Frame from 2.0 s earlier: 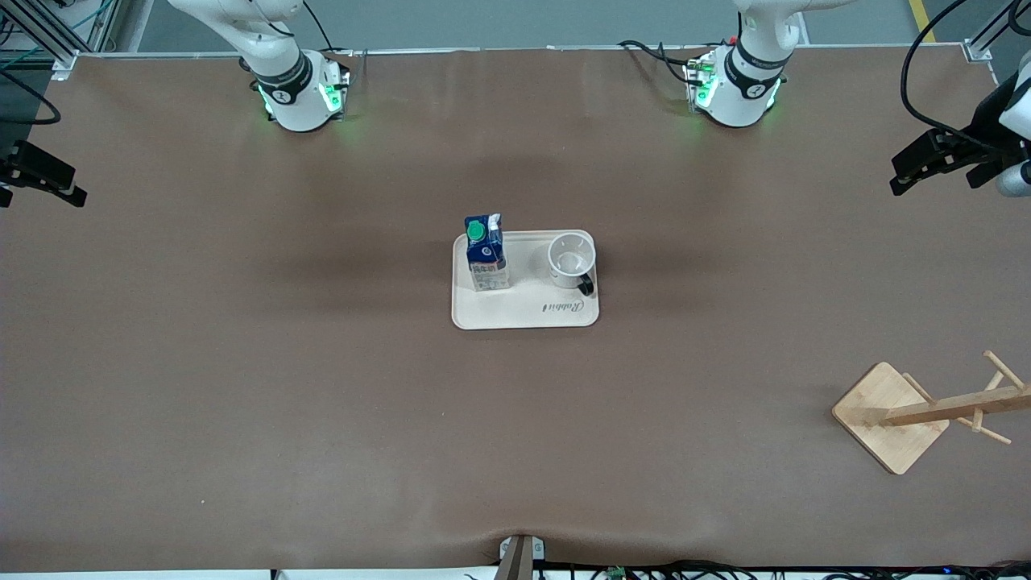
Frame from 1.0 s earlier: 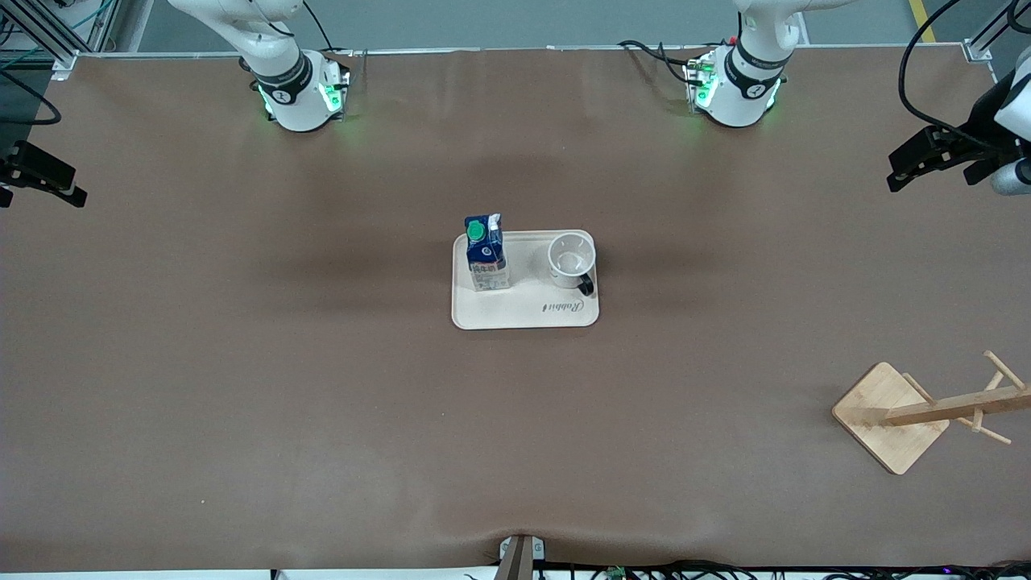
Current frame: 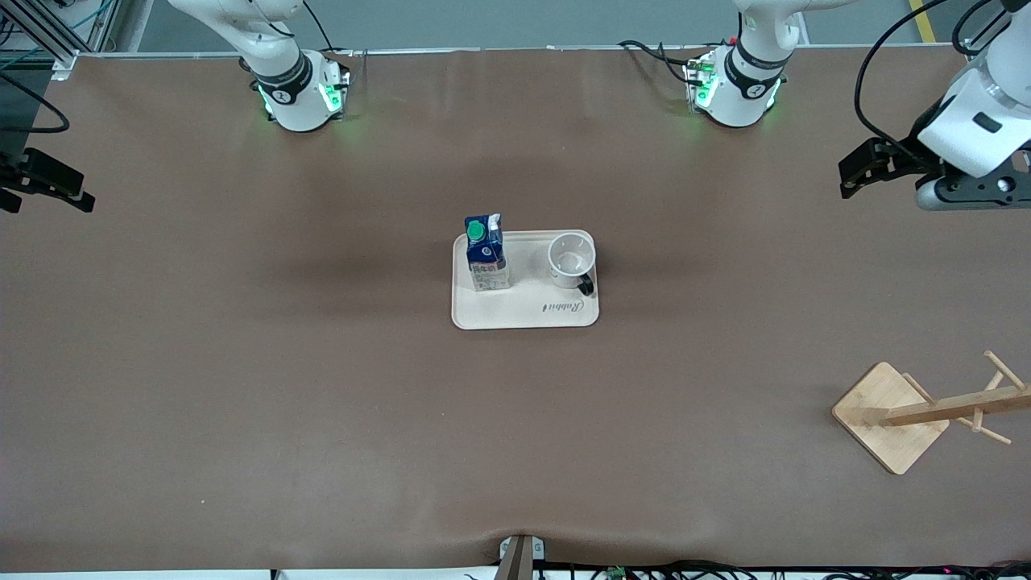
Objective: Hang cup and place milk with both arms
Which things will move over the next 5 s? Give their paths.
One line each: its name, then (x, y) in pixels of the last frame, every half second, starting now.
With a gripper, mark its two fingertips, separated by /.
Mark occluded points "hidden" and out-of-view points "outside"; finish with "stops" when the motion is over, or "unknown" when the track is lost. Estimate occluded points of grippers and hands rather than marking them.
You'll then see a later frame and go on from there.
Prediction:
white smiley cup with black handle: (572, 259) (572, 259) (572, 259) (572, 259) (572, 259) (572, 259) (572, 259) (571, 262) (578, 275) (608, 293) (639, 311)
robot's left gripper: (846, 192)/(915, 191) (791, 196)/(856, 195) (720, 215)/(777, 205) (669, 233)/(718, 215) (609, 246)/(649, 226) (586, 250)/(621, 229) (583, 257)/(610, 239) (578, 255)/(596, 242) (583, 260)/(585, 258) (589, 278)/(592, 277) (653, 303)/(656, 302)
robot's right gripper: (21, 206)/(90, 206) (22, 207)/(90, 206) (33, 214)/(100, 213) (47, 221)/(111, 220) (76, 228)/(136, 225) (90, 236)/(149, 232) (128, 259)/(185, 253) (179, 248)/(232, 243) (239, 238)/(292, 239) (310, 237)/(360, 236) (341, 245)/(389, 248)

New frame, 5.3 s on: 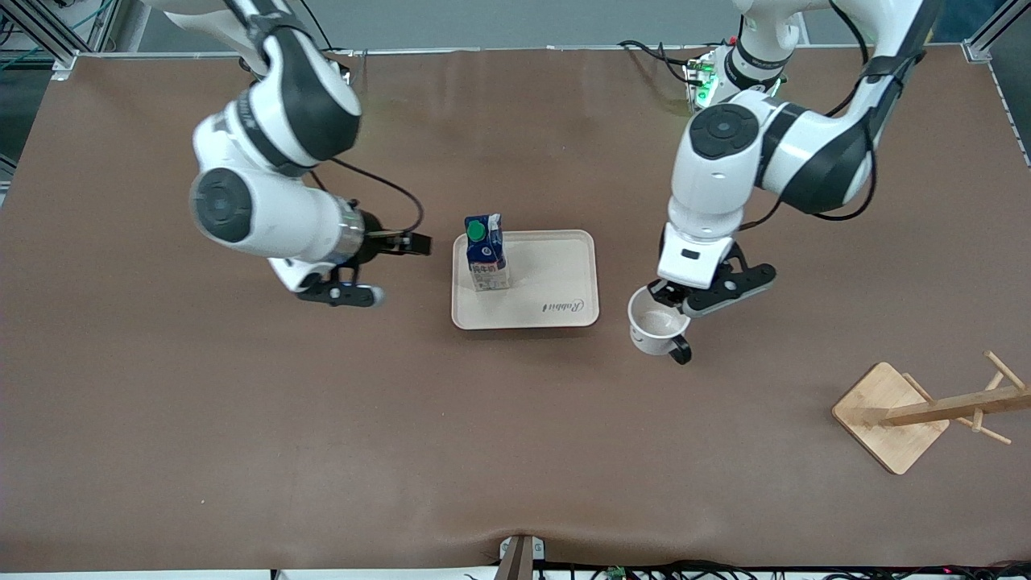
blue and white milk carton: (487, 253) (487, 253) (487, 253) (487, 253) (487, 253) (487, 253) (483, 251) (415, 242) (276, 273) (203, 297) (205, 288)
white smiley cup with black handle: (657, 322) (733, 309) (809, 297) (883, 288) (956, 280) (968, 293) (979, 305) (987, 311) (985, 334) (975, 356) (965, 375)
robot's left gripper: (682, 308)/(686, 307) (762, 304)/(766, 304) (845, 297)/(850, 298) (942, 289)/(947, 290) (999, 290)/(1004, 291) (1007, 304)/(1013, 305) (1023, 317)/(1028, 319) (1028, 323)/outside outside (1011, 327)/outside (974, 299)/outside
robot's right gripper: (380, 246)/(427, 249) (440, 248)/(487, 248) (444, 248)/(490, 248) (449, 247)/(495, 245) (460, 236)/(506, 231) (459, 238)/(504, 232) (468, 238)/(498, 236) (415, 213)/(442, 213) (241, 266)/(268, 271) (160, 283)/(185, 286) (175, 277)/(197, 278)

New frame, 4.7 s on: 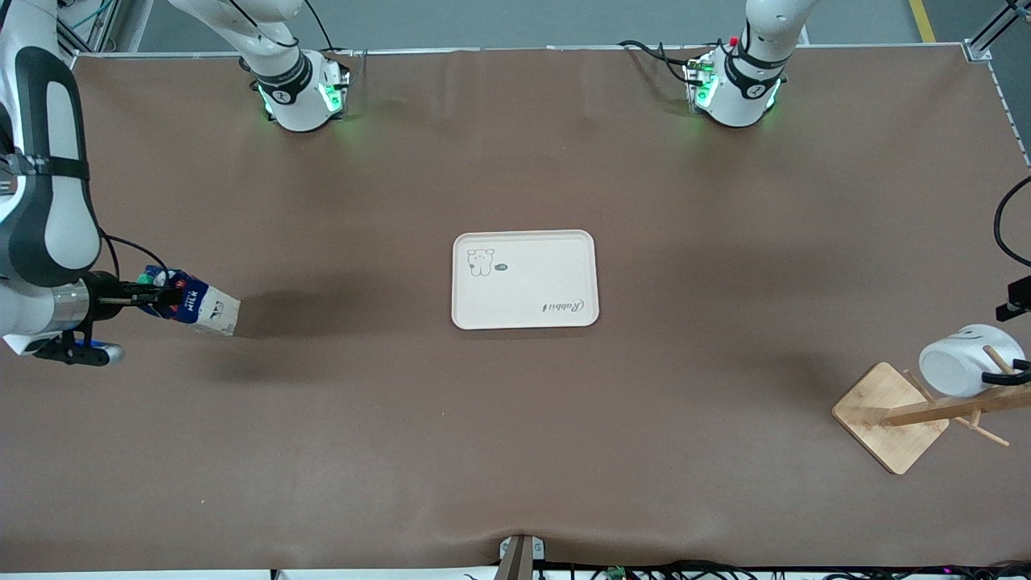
blue and white milk carton: (192, 300) (211, 282) (212, 278) stops
white smiley cup with black handle: (971, 361) (962, 382) (962, 382) (965, 374) stops
robot's left gripper: (1002, 318)/outside (962, 296)/(1027, 304) (943, 296)/(1006, 297) (949, 286)/(1016, 286) (960, 278)/outside (959, 274)/outside (930, 261)/(1007, 260) (890, 216)/(968, 211) (883, 199)/(958, 194) (884, 189)/(956, 188) (877, 194)/(947, 193)
robot's right gripper: (156, 288)/(180, 291) (179, 272)/(201, 273) (181, 267)/(203, 267) (167, 268)/(208, 269) (166, 265)/(208, 265) (150, 277)/(194, 277) (37, 326)/(101, 321) (15, 223)/(92, 212) (48, 178)/(121, 172) (35, 178)/(107, 171) (39, 172)/(110, 165)

